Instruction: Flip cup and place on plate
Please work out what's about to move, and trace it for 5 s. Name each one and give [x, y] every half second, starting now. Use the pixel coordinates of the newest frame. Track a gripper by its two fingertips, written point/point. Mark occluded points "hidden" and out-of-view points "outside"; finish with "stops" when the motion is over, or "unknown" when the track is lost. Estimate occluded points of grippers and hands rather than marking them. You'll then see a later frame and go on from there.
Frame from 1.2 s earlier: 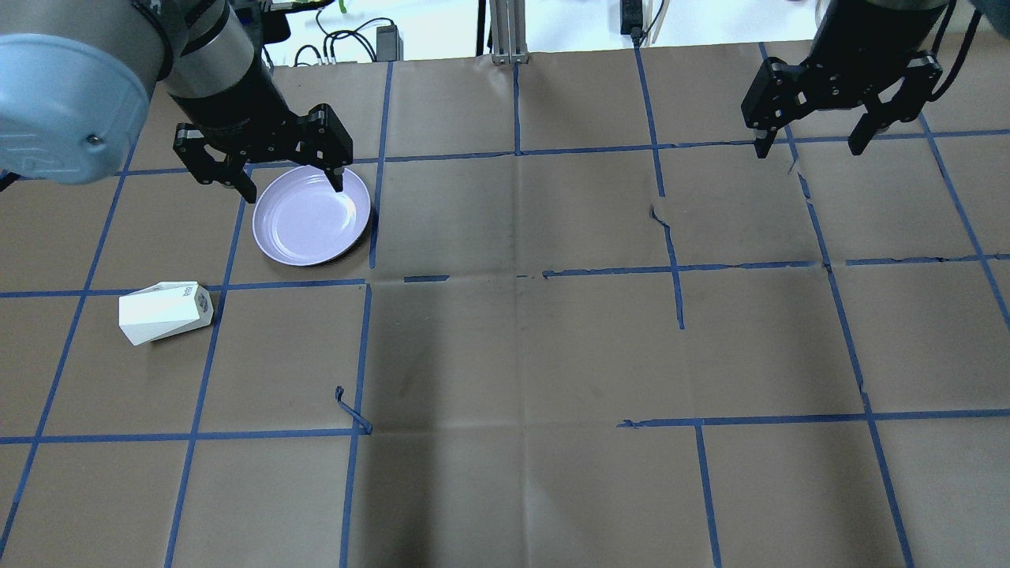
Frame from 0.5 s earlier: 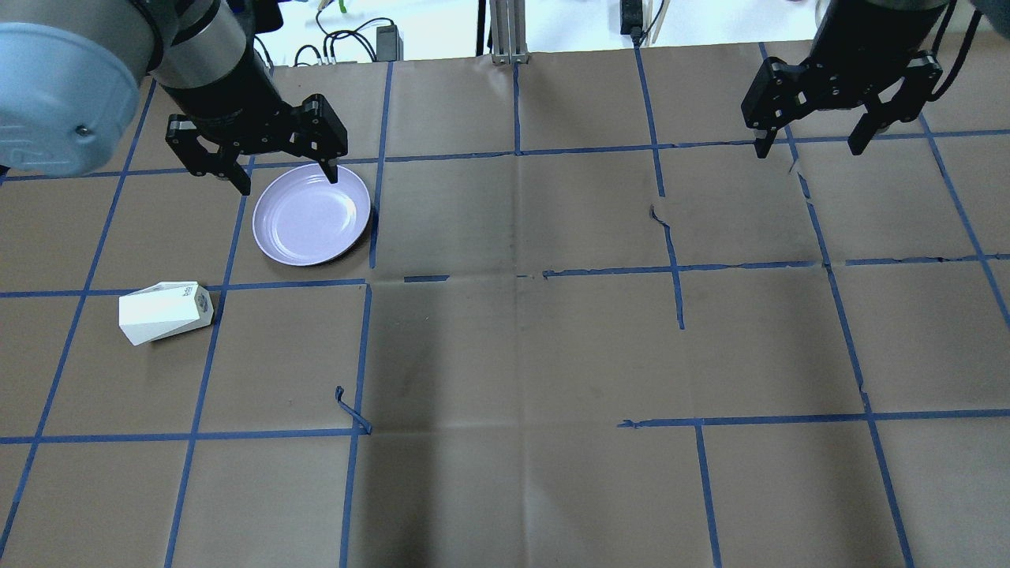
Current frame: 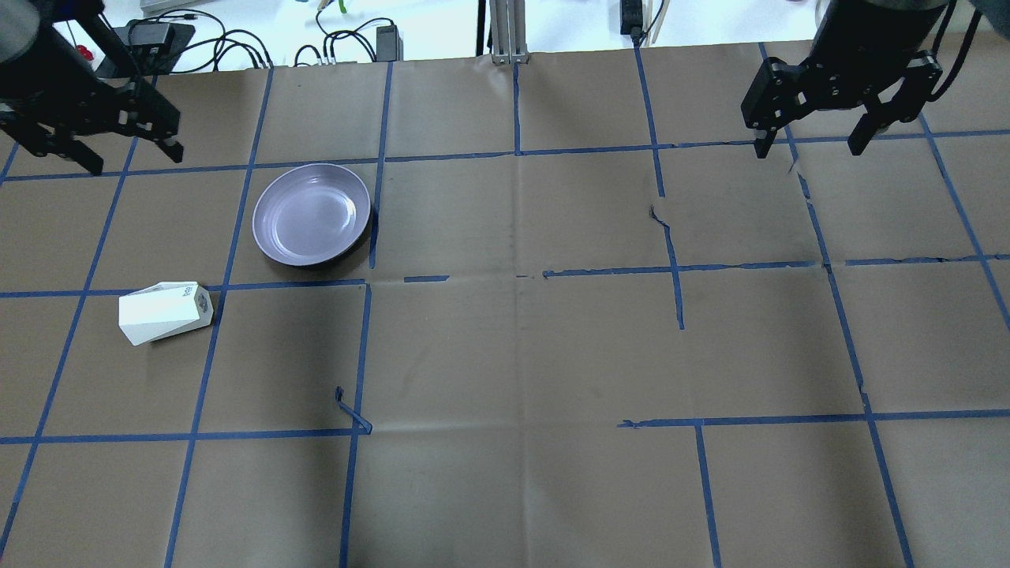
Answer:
white faceted cup: [164, 312] [164, 312] [164, 312] [164, 312] [164, 312] [160, 308] [151, 299] [143, 290] [79, 254] [74, 218] [126, 203]
robot's left gripper: [105, 167]/[180, 156] outside/[13, 203] outside/[13, 231] [59, 281]/[66, 259] [119, 306]/[106, 287] [149, 305]/[128, 282] [154, 298]/[139, 283] [137, 280]/[136, 279] [68, 233]/[67, 230] [51, 191]/[52, 188] [169, 147]/[173, 145]

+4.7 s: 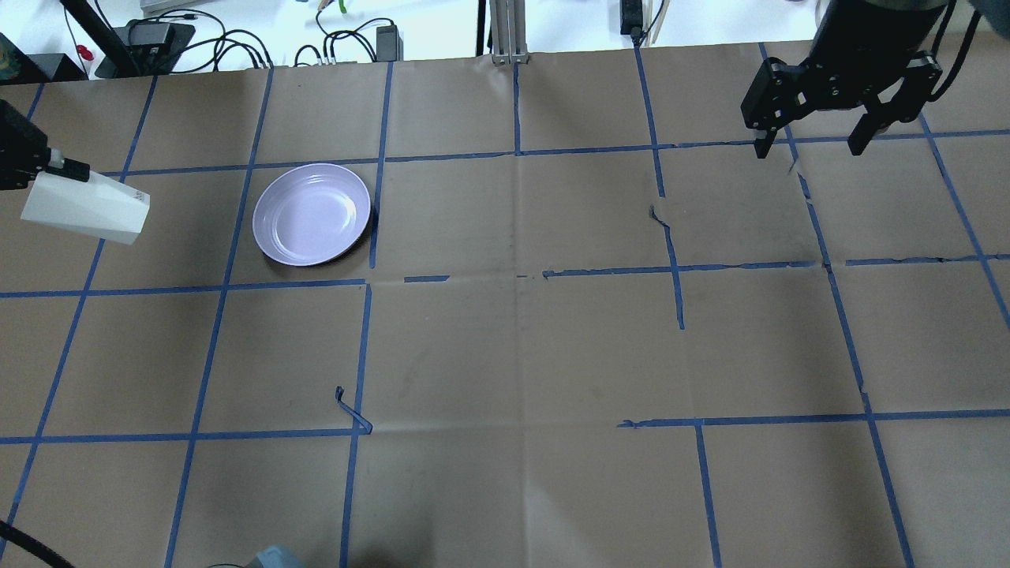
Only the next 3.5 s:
white faceted cup: [84, 207] [149, 201] [213, 195] [278, 188] [295, 202] [301, 209] stops
robot's left gripper: [86, 176]/[88, 173] [214, 139]/[218, 138] [271, 146]/[275, 146] [302, 168]/[306, 167] [317, 187]/[320, 187] [315, 196]/[321, 195] [285, 181]/[324, 179] [264, 191]/[334, 186]

